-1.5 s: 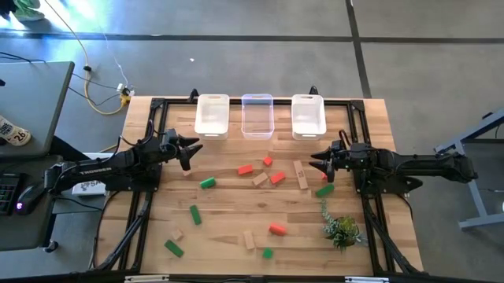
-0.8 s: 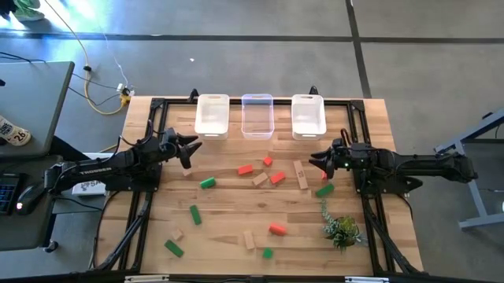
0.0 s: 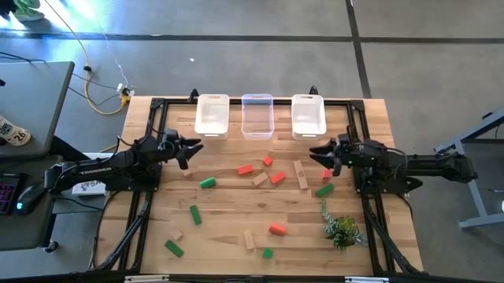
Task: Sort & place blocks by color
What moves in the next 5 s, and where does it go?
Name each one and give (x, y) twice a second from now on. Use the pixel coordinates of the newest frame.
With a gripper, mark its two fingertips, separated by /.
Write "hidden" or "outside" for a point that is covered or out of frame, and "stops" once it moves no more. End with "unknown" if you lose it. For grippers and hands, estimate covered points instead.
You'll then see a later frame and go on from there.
long wooden block: (301, 175) (301, 175) (301, 175) (301, 175) (301, 175) (302, 175) (302, 175) (300, 169) (294, 149) (296, 120) (307, 108)
robot's left gripper: (201, 141)/(203, 146) (199, 135)/(201, 140) (199, 136)/(202, 141) (199, 137)/(202, 142) (199, 137)/(202, 142) (199, 137)/(202, 142) (199, 137)/(202, 142) (197, 132)/(200, 138) (193, 132)/(196, 138) (195, 127)/(198, 134) (200, 129)/(204, 137)
robot's right gripper: (310, 155)/(309, 149) (310, 146)/(313, 141) (302, 154)/(308, 153) (298, 164)/(305, 162) (298, 173)/(306, 171) (297, 176)/(305, 173) (301, 175)/(305, 173) (296, 171)/(300, 170) (284, 157)/(288, 155) (291, 116)/(295, 115) (303, 109)/(307, 108)

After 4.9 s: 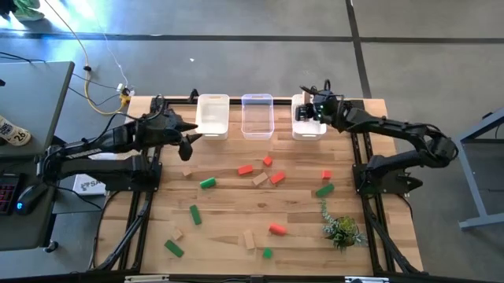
long wooden block: (307, 105) (307, 116) (306, 119) (305, 121) (305, 121) (305, 121) hidden hidden hidden (305, 121) (305, 121)
green block: (208, 182) (208, 182) (208, 182) (208, 182) hidden hidden hidden hidden (211, 116) (214, 109) (218, 118)
robot's left gripper: (199, 127)/(202, 134) (205, 148)/(208, 156) (205, 167)/(207, 175) (205, 174)/(207, 182) (206, 179)/(209, 186) (206, 181)/(208, 188) (210, 175)/(212, 180) (213, 144)/(216, 147) (208, 118)/(212, 121) (211, 115)/(215, 118) (213, 123)/(218, 126)
robot's right gripper: (302, 106)/(306, 106) (303, 114)/(307, 114) (300, 114)/(308, 112) (292, 111)/(300, 109) (289, 111)/(297, 109) (288, 111)/(296, 109) (283, 112)/(290, 108) (277, 128)/(281, 122) (276, 135)/(279, 127) (278, 150)/(280, 141) (280, 165)/(278, 154)

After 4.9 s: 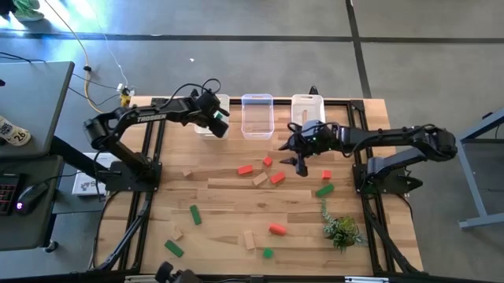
green block: (218, 118) hidden hidden (220, 130) stops
red rectangular block: (277, 178) (277, 178) (277, 178) (278, 179) (278, 178) (277, 172) (272, 159) (267, 130) (266, 101) (262, 90) hidden
robot's left gripper: (213, 122)/(217, 125) (213, 123)/(218, 127) (215, 113)/(222, 119) (204, 119)/(210, 126) (195, 133)/(200, 140) (190, 144)/(196, 151) (193, 150)/(199, 157) (197, 149)/(202, 157) (204, 148)/(210, 156) (206, 157)/(210, 166) (205, 164)/(209, 173)
robot's right gripper: (280, 162)/(279, 152) (278, 176)/(276, 165) (277, 181)/(275, 171) (278, 184)/(275, 174) (278, 183)/(277, 177) (278, 181)/(278, 177) (270, 163)/(271, 158) (264, 131)/(266, 126) (266, 102)/(270, 98) (260, 97)/(263, 93) (261, 111)/(263, 107)

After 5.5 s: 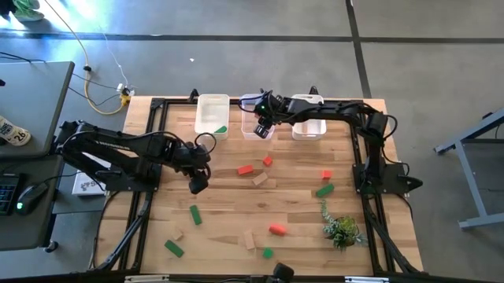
robot's left gripper: (205, 169)/(208, 177) (204, 177)/(205, 187) (203, 187)/(198, 198) (200, 203)/(192, 213) (198, 209)/(190, 217) (199, 210)/(191, 218) (196, 212)/(194, 215) (207, 198)/(205, 201) (211, 159)/(211, 162) (209, 129)/(210, 132) (210, 118)/(211, 122)
robot's right gripper: (260, 120)/(263, 116) (258, 121)/(262, 114) (255, 117)/(259, 110) (251, 106)/(256, 99) (253, 108)/(258, 100) (256, 110)/(261, 103) (256, 115)/(260, 108) (266, 127)/(269, 121) (277, 140)/(279, 133) (289, 139)/(292, 132) (302, 145)/(304, 139)

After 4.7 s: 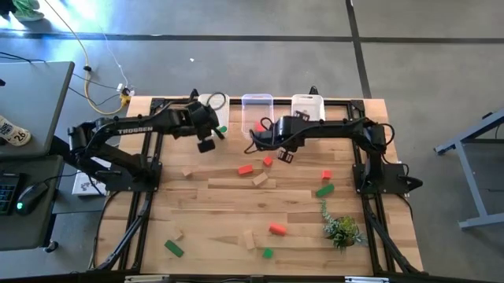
red cube: (326, 175) (326, 175) (326, 175) (326, 175) hidden hidden hidden hidden (291, 160) (285, 148) (274, 128)
robot's left gripper: (208, 125)/(209, 128) (211, 115)/(213, 119) (210, 115)/(213, 119) (213, 115)/(216, 120) (211, 113)/(216, 119) (208, 116)/(213, 123) (214, 129)/(218, 136) (216, 138)/(219, 145) (217, 137)/(219, 145) (217, 137)/(219, 144) (212, 142)/(214, 150)
robot's right gripper: (294, 139)/(297, 132) (312, 146)/(315, 140) (320, 156)/(326, 152) (324, 172)/(329, 167) (321, 173)/(325, 167) (325, 177)/(329, 168) (324, 179)/(328, 170) (324, 179)/(326, 174) (304, 170)/(306, 166) (272, 142)/(275, 138) (261, 115)/(264, 112)

